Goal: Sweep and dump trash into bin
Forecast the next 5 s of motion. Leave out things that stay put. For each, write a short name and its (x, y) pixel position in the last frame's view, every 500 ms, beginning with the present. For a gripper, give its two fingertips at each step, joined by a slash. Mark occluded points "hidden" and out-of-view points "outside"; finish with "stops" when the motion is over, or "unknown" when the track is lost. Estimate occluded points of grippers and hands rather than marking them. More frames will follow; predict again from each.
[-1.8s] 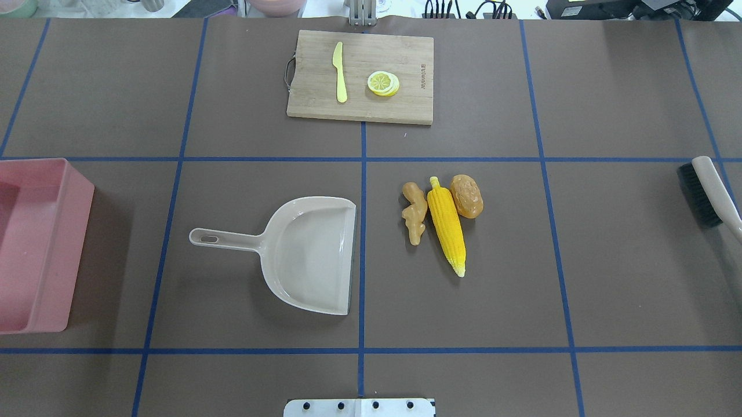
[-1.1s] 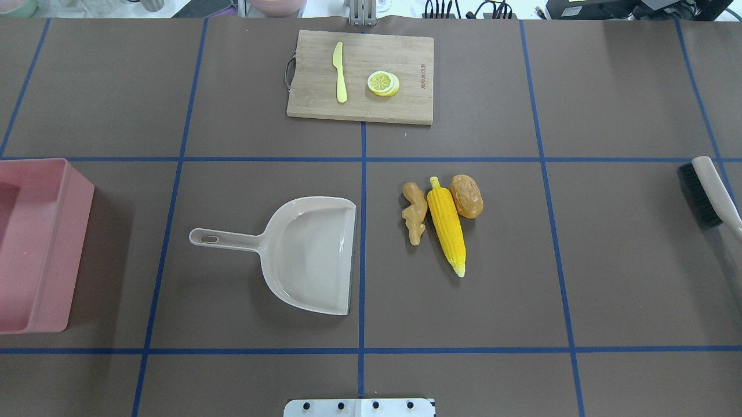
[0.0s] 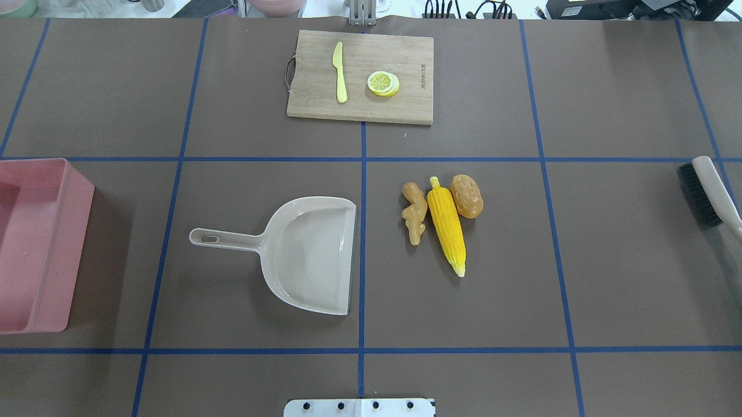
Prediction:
white brush with black bristles: (719, 206) (719, 206) (719, 206) (719, 206) (719, 206) (718, 204) (717, 188) (718, 169) (720, 160) (705, 150) (674, 149)
robot's left gripper: outside outside outside outside outside outside (6, 111)/(46, 134) (113, 148)/(139, 186) (179, 190)/(190, 234) (208, 202)/(212, 247) (228, 223)/(230, 267)
robot's right gripper: outside outside outside outside (733, 260)/outside (735, 259)/outside (735, 244)/outside (734, 223)/outside (735, 221)/outside (717, 206)/(726, 205) (685, 201)/(694, 202)

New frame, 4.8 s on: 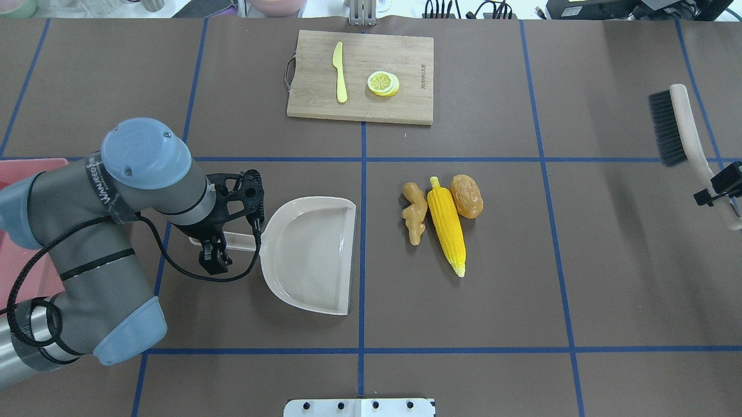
white dustpan: (292, 251) (292, 251) (292, 251) (292, 247) (294, 225) (320, 217) (340, 215) (352, 219) stops
white brush with black bristles: (688, 145) (656, 155) (587, 187) (540, 202) (513, 207) (504, 209) (490, 212) (462, 218) (427, 224) (398, 227) (408, 209)
yellow corn cob: (448, 226) (448, 226) (448, 226) (448, 226) (448, 226) (448, 226) (445, 227) (431, 232) (407, 240) (389, 247) (391, 246)
brown potato: (466, 196) (466, 196) (466, 196) (466, 196) (466, 196) (466, 196) (459, 195) (430, 193) (395, 191) (364, 191) (359, 194)
tan ginger root: (414, 213) (414, 213) (414, 213) (414, 213) (414, 213) (414, 213) (410, 217) (396, 234) (380, 248) (368, 258) (370, 256)
robot's left gripper: (224, 217)/(226, 261) (228, 222)/(229, 265) (228, 222)/(230, 263) (228, 230)/(229, 256) (226, 226)/(227, 243) (254, 213)/(256, 229) (273, 215)/(274, 231) (286, 220)/(287, 235) stops
robot's right gripper: (695, 202)/(704, 202) (663, 210)/(672, 212) (594, 241)/(604, 243) (530, 257)/(540, 258) (512, 258)/(522, 259) (508, 260)/(517, 261) (494, 262)/(503, 263) (464, 271)/(474, 271) (420, 280)/(430, 280) (391, 282)/(402, 283) (385, 275)/(396, 276)

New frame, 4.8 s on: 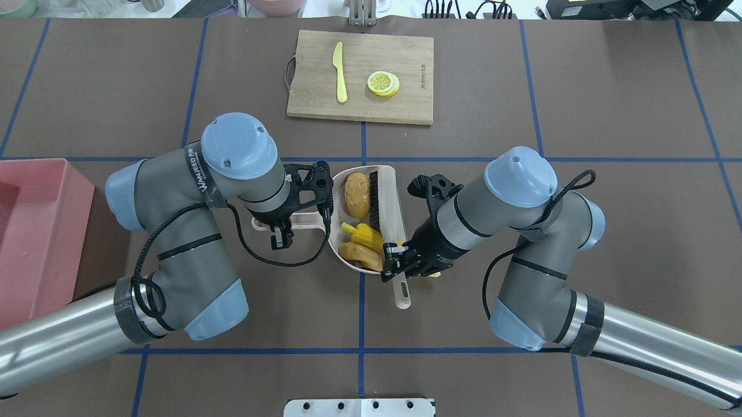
white dustpan: (352, 219) (354, 218) (355, 217) (357, 215) (364, 209) (374, 203) (358, 182) (336, 157) (312, 132) (250, 120) (180, 113)
white brush with black bristles: (390, 225) (434, 188) (478, 152) (532, 117) (599, 118) (651, 161) (663, 177) (665, 185) (667, 192) stops
yellow corn cob: (390, 248) (394, 244) (398, 241) (403, 237) (413, 230) (424, 223) (412, 201) (394, 176) (373, 152) (317, 139) (252, 131)
brown potato: (357, 195) (361, 193) (366, 192) (369, 189) (375, 184) (383, 176) (364, 156) (338, 131) (310, 108) (248, 92) (177, 85)
tan ginger root: (368, 257) (373, 255) (378, 253) (384, 250) (393, 244) (404, 238) (390, 220) (371, 198) (349, 177) (293, 168) (229, 162)
robot's left gripper: (288, 220)/(289, 236) (290, 221)/(290, 236) (293, 219)/(294, 235) (300, 217)/(301, 233) (307, 215)/(309, 230) (316, 211)/(319, 227) (318, 207)/(322, 223) (309, 191)/(314, 208) (245, 162)/(251, 180) (174, 154)/(183, 175) (102, 153)/(113, 174)
robot's right gripper: (382, 280)/(394, 281) (393, 262)/(405, 264) (439, 216)/(451, 219) (527, 173)/(538, 175) (598, 169)/(610, 169) (658, 216)/(669, 214) (681, 234)/(693, 233) (678, 239)/(690, 238) (675, 241)/(688, 240) (674, 241)/(687, 240) (666, 241)/(697, 239)

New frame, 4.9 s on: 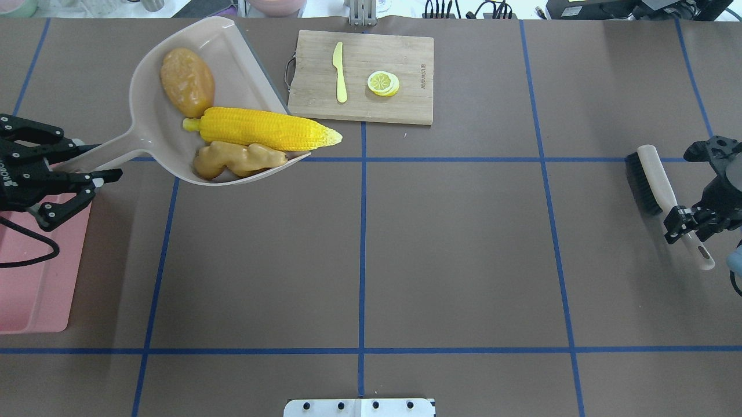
white dustpan: (189, 111) (125, 125) (63, 145) (18, 172) (5, 208) (3, 249) (1, 290) (0, 322) (0, 354) hidden hidden
yellow corn cob: (262, 129) (197, 144) (130, 167) (61, 195) (29, 225) (12, 255) (2, 283) (1, 310) (1, 314) (3, 282) (5, 241)
brown potato: (187, 82) (120, 99) (55, 128) (11, 160) hidden hidden hidden hidden hidden hidden hidden
tan ginger root: (239, 160) (174, 174) (108, 198) (42, 225) (16, 250) (5, 275) hidden hidden hidden hidden hidden
robot's left gripper: (112, 151)/(123, 172) (49, 167)/(60, 188) outside/(3, 216) outside outside outside outside outside outside outside outside
robot's right gripper: (668, 242)/(694, 239) (659, 234)/(702, 230) (690, 191)/(736, 189) outside outside outside outside outside outside outside outside

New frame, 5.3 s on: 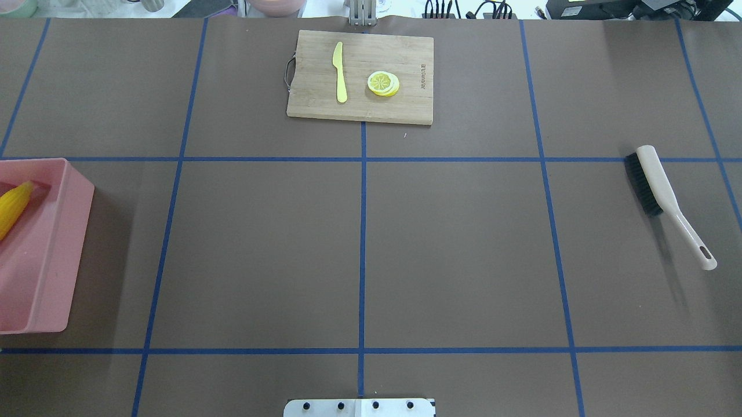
white dustpan: hidden (0, 342) (1, 320) (2, 303) (2, 297) (3, 303) (3, 318) (3, 319) (3, 286) (2, 252) (18, 231)
tan ginger root: hidden hidden hidden (0, 299) (0, 289) (0, 293) (5, 300) (20, 287) (18, 291) (17, 296) (16, 299)

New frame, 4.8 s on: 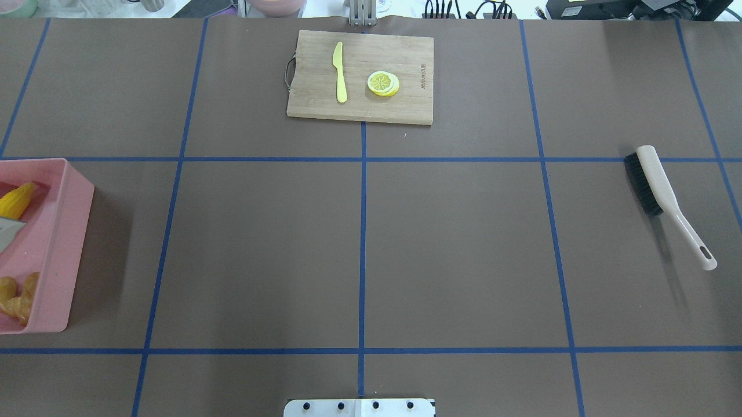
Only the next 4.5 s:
white dustpan: (1, 233) (41, 228) (81, 224) (121, 219) (185, 211) (215, 218) (227, 235) (235, 254) (237, 265) (237, 269)
robot's left gripper: outside outside outside (32, 223)/(32, 242) (111, 205)/(109, 222) (153, 214)/(150, 231) (164, 223)/(162, 239) (175, 252)/(172, 269) (174, 260)/(171, 277) (175, 259)/(172, 279)

